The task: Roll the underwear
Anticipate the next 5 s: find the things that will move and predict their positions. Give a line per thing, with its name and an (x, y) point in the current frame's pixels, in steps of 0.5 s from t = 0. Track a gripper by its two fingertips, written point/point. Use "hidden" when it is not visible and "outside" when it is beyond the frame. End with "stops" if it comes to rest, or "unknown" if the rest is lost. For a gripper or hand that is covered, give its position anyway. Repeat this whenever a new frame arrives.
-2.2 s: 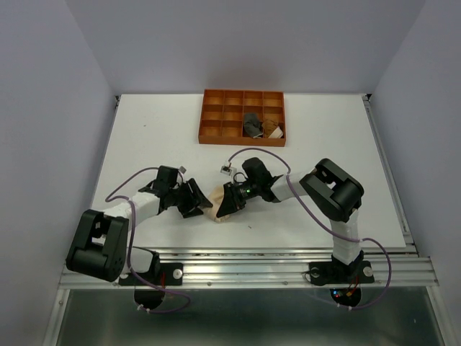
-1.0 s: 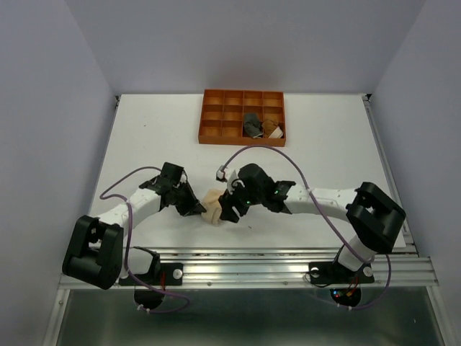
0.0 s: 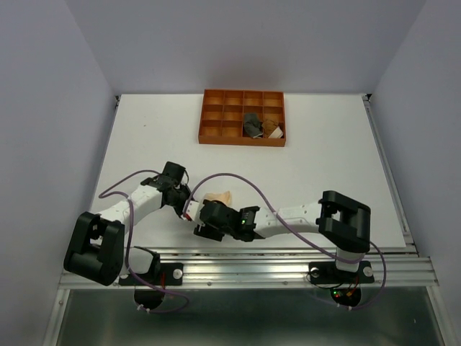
beige underwear: (216, 205) (214, 203) (210, 204) (199, 206) (195, 206) (196, 206) (196, 206) (199, 206) (202, 203) stops
robot's left gripper: (202, 216)/(202, 216) (202, 216)/(205, 214) (189, 210)/(198, 204) (177, 207)/(185, 200) (177, 211)/(187, 202) (181, 214)/(190, 205) (182, 213)/(191, 204) (186, 211)/(193, 203) (189, 207)/(198, 201) stops
robot's right gripper: (208, 230)/(213, 214) (210, 224)/(214, 213) (206, 224)/(210, 215) (200, 218)/(203, 211) (196, 212)/(200, 208) (196, 210)/(201, 208) (197, 209)/(201, 207) (200, 205)/(206, 200) (205, 201)/(211, 193) (205, 205)/(209, 192) (204, 204)/(207, 191)

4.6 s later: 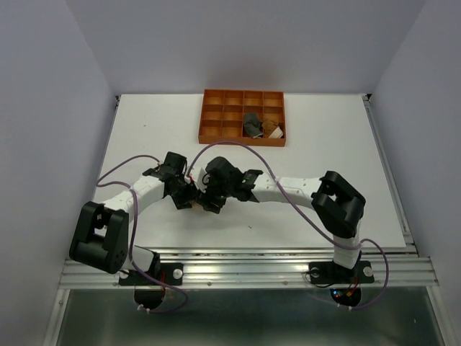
beige underwear: (203, 203) (202, 203) hidden hidden (200, 205) (199, 204) (199, 201) (206, 198) (209, 201) (211, 202) (214, 202)
robot's left gripper: (191, 206)/(201, 200) (191, 206)/(200, 201) (191, 206)/(200, 201) (191, 206)/(200, 201) (187, 198)/(198, 193) (175, 198)/(186, 191) (171, 198)/(181, 191) (180, 204)/(191, 196) (192, 200)/(202, 192) (204, 200)/(214, 193) (205, 201)/(211, 196)
robot's right gripper: (203, 209)/(207, 196) (205, 204)/(208, 190) (201, 210)/(203, 196) (202, 210)/(204, 197) (206, 210)/(209, 197) (203, 210)/(206, 198) (202, 206)/(205, 198) (209, 203)/(213, 200) (213, 202)/(217, 202) stops

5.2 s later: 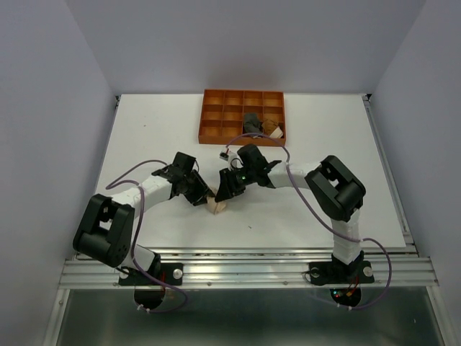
beige underwear: (215, 201) (218, 200) (218, 200) (216, 200) (215, 201) (214, 200) (221, 179) (233, 137) (233, 105) (228, 103) (231, 98)
robot's left gripper: (208, 201)/(213, 196) (211, 197)/(216, 194) (212, 197)/(216, 194) (211, 197)/(215, 194) (207, 197)/(211, 194) (202, 197)/(208, 193) (189, 171)/(199, 162) (183, 122)/(192, 116) (195, 114)/(200, 112) (199, 125)/(200, 125) (200, 124)/(200, 124)
robot's right gripper: (217, 201)/(221, 198) (217, 203)/(226, 193) (214, 202)/(224, 192) (210, 202)/(221, 191) (209, 203)/(220, 193) (213, 198)/(214, 197) (222, 194)/(225, 192) (243, 137)/(246, 135) (239, 108)/(242, 106) (230, 110)/(233, 107) (233, 106)/(236, 104)

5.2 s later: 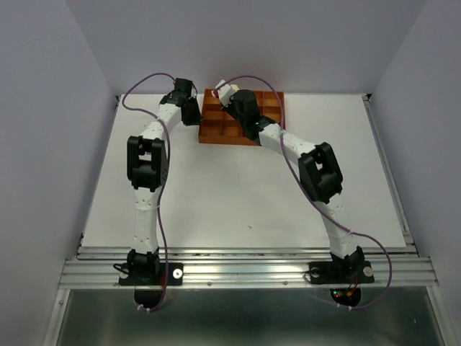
beige underwear: (232, 96) hidden hidden (230, 131) stops
robot's right gripper: (236, 103)/(239, 100) (239, 119)/(241, 116) (234, 130)/(236, 126) (233, 133)/(235, 130) (234, 136)/(237, 133) (233, 139)/(243, 131) (227, 126)/(239, 119) (226, 126)/(237, 121) (228, 124)/(230, 124) (226, 130)/(226, 129) (225, 134)/(232, 128)

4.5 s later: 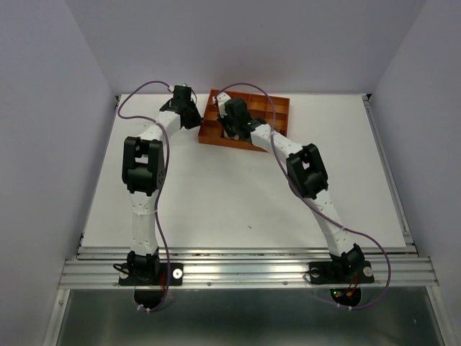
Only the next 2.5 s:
robot's right gripper: (225, 130)/(227, 129) (225, 134)/(232, 128) (229, 132)/(232, 129) (234, 138)/(234, 138) (236, 139)/(236, 139) (228, 135)/(244, 127)

